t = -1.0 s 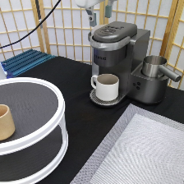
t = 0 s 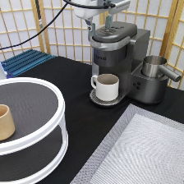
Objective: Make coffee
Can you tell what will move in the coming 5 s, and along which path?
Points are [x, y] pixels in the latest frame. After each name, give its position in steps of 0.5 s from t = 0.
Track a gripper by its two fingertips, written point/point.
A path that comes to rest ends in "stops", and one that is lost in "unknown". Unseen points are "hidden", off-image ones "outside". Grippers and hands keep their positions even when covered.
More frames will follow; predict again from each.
gripper: outside outside outside outside outside outside [59, 0]/[71, 1] [60, 1]/[71, 3] [60, 3]/[71, 4] [60, 4]/[71, 5] [60, 6]/[72, 7]

